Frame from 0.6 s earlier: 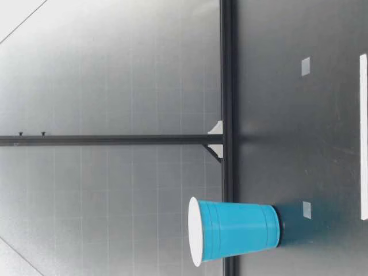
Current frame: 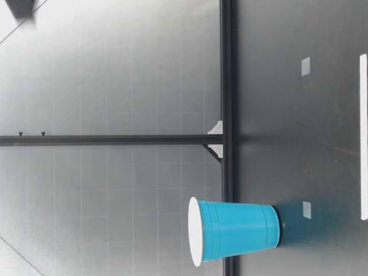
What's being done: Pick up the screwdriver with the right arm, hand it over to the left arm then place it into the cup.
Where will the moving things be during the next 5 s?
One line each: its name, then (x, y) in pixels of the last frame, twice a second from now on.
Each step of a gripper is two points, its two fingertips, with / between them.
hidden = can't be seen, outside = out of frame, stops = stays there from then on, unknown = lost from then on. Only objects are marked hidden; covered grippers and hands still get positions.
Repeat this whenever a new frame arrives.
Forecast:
yellow-handled screwdriver: hidden hidden hidden hidden hidden hidden hidden hidden (134, 247) (117, 268) (119, 268)
left gripper: (24, 21)/(32, 23) (169, 121)/(172, 118) (315, 220)/(311, 212) outside outside outside outside outside (124, 260)/(132, 255) (105, 275)/(114, 275) (106, 275)/(115, 275)

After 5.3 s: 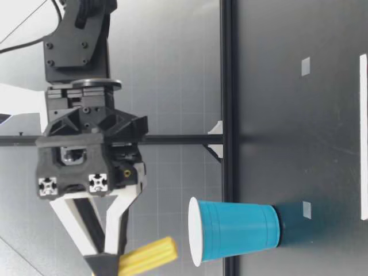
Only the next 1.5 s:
yellow-handled screwdriver: (120, 267) (130, 267) (139, 258) (152, 246)
left gripper: (108, 275)/(116, 275) (92, 251)/(107, 235) (41, 191)/(63, 184) (18, 167)/(44, 164)
right gripper: outside outside (101, 259)/(104, 258) (112, 249)/(115, 248)

